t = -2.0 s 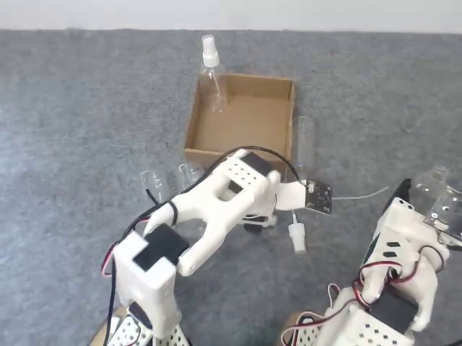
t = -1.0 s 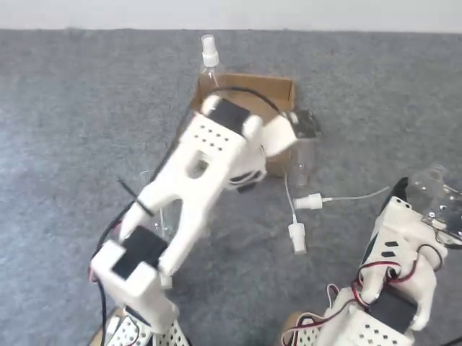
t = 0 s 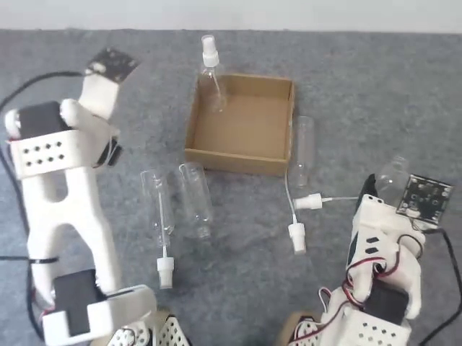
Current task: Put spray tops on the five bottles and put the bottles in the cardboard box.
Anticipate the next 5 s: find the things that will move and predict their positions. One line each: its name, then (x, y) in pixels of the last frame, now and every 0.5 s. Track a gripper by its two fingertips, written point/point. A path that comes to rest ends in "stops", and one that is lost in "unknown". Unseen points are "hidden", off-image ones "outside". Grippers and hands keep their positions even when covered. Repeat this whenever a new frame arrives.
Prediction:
clear plastic bottle: (390, 186) (382, 184) (375, 183) (375, 183) (375, 183) (367, 182) (331, 175) (278, 164) (246, 166) (222, 182) (212, 192)
white spray top: hidden hidden (87, 220) (100, 220) (93, 218) (91, 215) hidden hidden (87, 121) (104, 95) (108, 78)
left gripper: (103, 153)/(114, 160) (94, 178)/(107, 184) (90, 200)/(103, 206) (97, 212)/(111, 216) (96, 214)/(110, 219) (88, 206)/(102, 210) (81, 174)/(95, 179) (61, 150)/(78, 151) (79, 110)/(99, 105) (88, 83)/(115, 73) (90, 66)/(115, 51)
right gripper: (373, 174)/(410, 181) (365, 174)/(402, 179) (358, 174)/(396, 178) (358, 174)/(396, 178) (358, 174)/(395, 178) (349, 173)/(387, 176) (310, 172)/(348, 169) (254, 161)/(292, 145) (222, 164)/(259, 141) (196, 184)/(227, 160) (188, 193)/(218, 169)

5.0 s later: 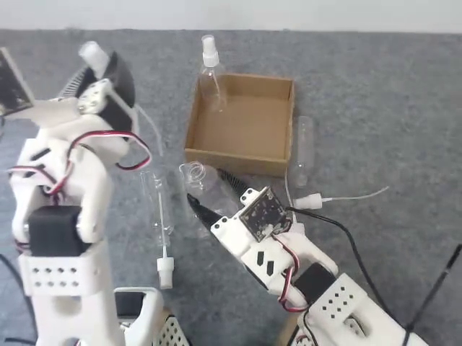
white spray top: (108, 78) (134, 68) (148, 80) (155, 88) (158, 102) (151, 122) (157, 138) (172, 146) (194, 155) (198, 163) (200, 167)
left gripper: (90, 66)/(115, 51) (113, 57)/(142, 43) (129, 67)/(157, 56) (137, 73)/(164, 63) (140, 84)/(168, 76) (131, 104)/(160, 96) (138, 121)/(165, 114) (156, 129)/(181, 124) (178, 136)/(204, 134) (181, 139)/(214, 138) (165, 131)/(201, 130)

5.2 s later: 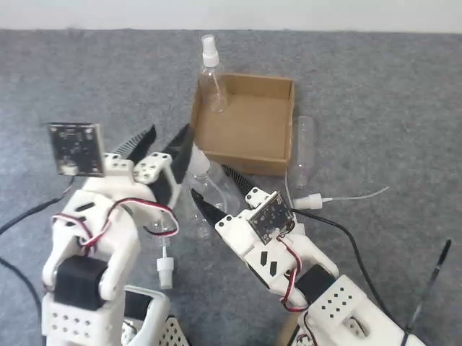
clear plastic bottle: (217, 189) (217, 190) (218, 190) (220, 190) (225, 188) (227, 186) (225, 187) (225, 190) (225, 193) stops
white spray top: (201, 168) (200, 169) (203, 171) (209, 174) (214, 170) (218, 166) (215, 168) (218, 172) (221, 178) (224, 184) (226, 184)
left gripper: (154, 125)/(190, 123) (132, 122)/(165, 118) (145, 133)/(176, 131) (166, 137)/(196, 139) (175, 144)/(202, 146) (180, 149)/(203, 152) (177, 146)/(199, 149) (178, 144)/(200, 147) (168, 143)/(191, 144) (158, 142)/(182, 142) (132, 148)/(155, 145)
right gripper: (191, 189)/(222, 165) (193, 192)/(223, 168) (194, 191)/(224, 168) (196, 191)/(227, 168) (201, 188)/(232, 165) (204, 185)/(235, 162) (201, 186)/(232, 164) (202, 189)/(233, 167) (203, 192)/(235, 171) (204, 195)/(238, 175) (205, 196)/(239, 175)

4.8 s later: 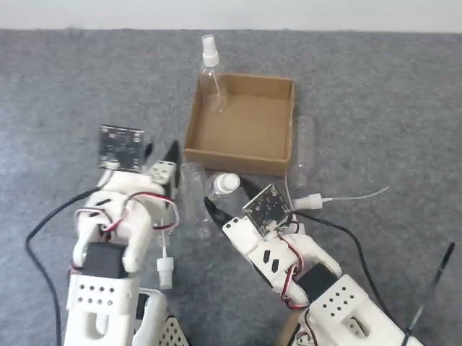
clear plastic bottle: (225, 198) (228, 193) (228, 149) (214, 115) (212, 100) (214, 105) (214, 106) (215, 108) (214, 113) stops
white spray top: (226, 187) (225, 180) (227, 133) (208, 93) (206, 76) (210, 81) (209, 83) (212, 83) hidden hidden hidden
left gripper: (152, 141)/(176, 140) (103, 159)/(124, 154) (89, 162)/(110, 156) stops
right gripper: (205, 197)/(239, 177) (206, 194)/(240, 172) (203, 149)/(240, 124) (191, 113)/(227, 95) (192, 96)/(226, 84) (198, 99)/(229, 89) (196, 100)/(228, 91) (196, 105)/(230, 95) (196, 116)/(231, 104) (199, 122)/(234, 108) (202, 124)/(237, 108)

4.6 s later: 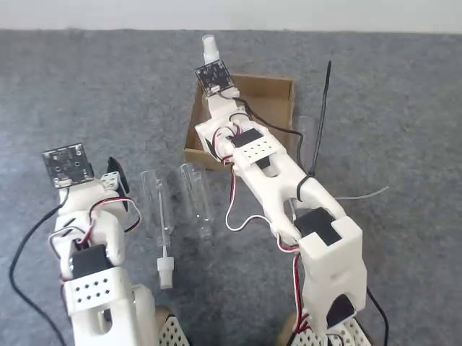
left gripper: (89, 162)/(110, 156) (89, 162)/(110, 156) (84, 162)/(106, 156) (71, 165)/(92, 156) (63, 167)/(83, 156) stops
right gripper: (199, 123)/(235, 108) (203, 124)/(238, 108) (203, 133)/(237, 116) (187, 169)/(222, 149) (173, 201)/(206, 182) (175, 203)/(208, 185) (176, 202)/(209, 186) (180, 198)/(212, 184) (183, 195)/(214, 183) (185, 192)/(216, 179) (196, 181)/(224, 168)

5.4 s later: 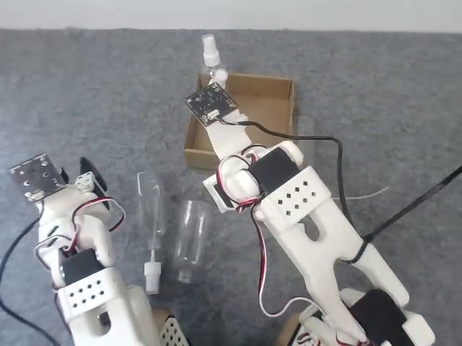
clear plastic bottle: (191, 241) (193, 241) (194, 243) (196, 246) (202, 251) (205, 255) (212, 253) (232, 240) (295, 203) (340, 207) (355, 219)
left gripper: (61, 167)/(82, 156) (45, 177)/(71, 158) (40, 179)/(67, 158) stops
right gripper: (214, 185)/(235, 172) (191, 209)/(221, 197) (182, 220)/(216, 210) (179, 226)/(214, 219) (185, 230)/(218, 224) (189, 232)/(220, 226) (196, 227)/(226, 222) (221, 213)/(249, 213) (304, 176)/(323, 196) (356, 181)/(370, 207) (373, 195)/(385, 221)

